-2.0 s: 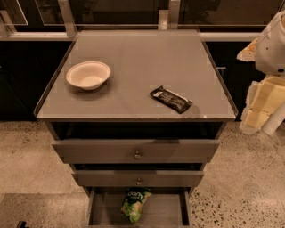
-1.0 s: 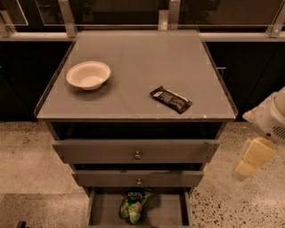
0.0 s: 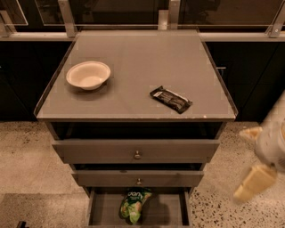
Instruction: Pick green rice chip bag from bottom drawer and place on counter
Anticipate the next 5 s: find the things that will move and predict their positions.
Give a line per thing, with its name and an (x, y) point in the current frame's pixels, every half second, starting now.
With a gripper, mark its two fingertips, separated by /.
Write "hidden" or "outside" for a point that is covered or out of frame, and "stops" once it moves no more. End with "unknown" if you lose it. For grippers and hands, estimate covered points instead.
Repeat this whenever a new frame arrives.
robot gripper with yellow fingers: (240, 134)/(236, 199) (237, 163)/(229, 221) (233, 176)/(224, 226) (225, 181)/(217, 226) (209, 188)/(203, 226) (209, 189)/(202, 226) (197, 185)/(187, 226) (185, 186)/(174, 226) (178, 190)/(167, 226) (177, 191)/(163, 226) (172, 193)/(157, 226)

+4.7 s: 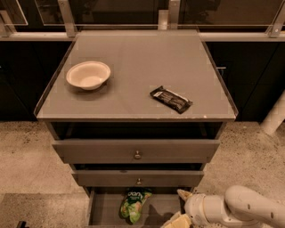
robot gripper with yellow fingers: (177, 191)/(162, 226) (170, 194)/(154, 226) (163, 197)/(147, 226) (160, 198)/(144, 226) (153, 199)/(138, 226) (148, 195)/(131, 226) (143, 192)/(124, 224) (143, 192)/(123, 223) (142, 192)/(123, 222) (142, 192)/(122, 222) (141, 195)/(123, 220)

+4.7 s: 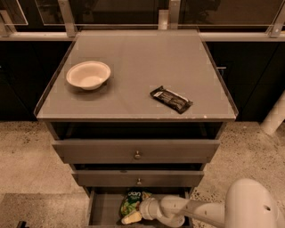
green rice chip bag: (135, 204) (135, 205) (134, 204) (134, 204) (133, 203) (133, 203) (139, 200) (147, 196) (146, 199) (143, 203) (145, 205)
robot gripper with yellow fingers: (142, 193)/(122, 222) (141, 195)/(123, 219) (140, 197)/(124, 217) (138, 198)/(126, 215) (137, 199)/(127, 212) (137, 199)/(127, 212) (143, 195)/(135, 207) (150, 191)/(144, 202) (151, 193)/(147, 204) (150, 197)/(148, 209) (153, 198)/(151, 210)

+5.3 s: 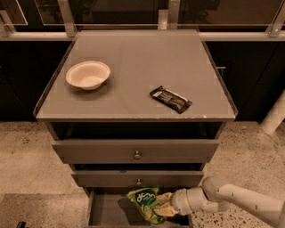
green rice chip bag: (147, 204) (151, 203) (152, 202) (152, 203) (155, 204) (158, 201) (158, 199) (152, 180) (148, 168) (145, 160) (143, 155)
robot gripper with yellow fingers: (157, 198)/(154, 211) (161, 195)/(159, 207) (162, 195)/(159, 207) (163, 199)/(161, 211) (164, 200)/(163, 213) (167, 198)/(166, 211) (167, 196)/(167, 208) (160, 178)/(160, 191) (155, 167)/(156, 180) (153, 159)/(153, 172) (151, 154)/(152, 168)

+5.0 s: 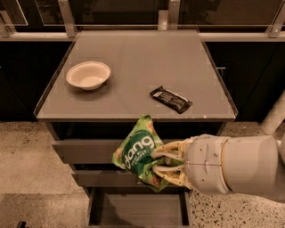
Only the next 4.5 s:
green rice chip bag: (143, 155) (140, 130) (136, 100) (135, 82) (138, 73) (139, 71) (142, 66) (145, 65) (146, 71) (147, 76)
robot gripper with yellow fingers: (151, 154)/(152, 168) (151, 129)/(153, 143) (150, 96)/(152, 110) (147, 75)/(149, 86) (145, 62)/(147, 72) (146, 59)/(148, 69) (148, 55)/(150, 64) (150, 54)/(151, 62) (150, 55)/(151, 64) (150, 57)/(150, 65)

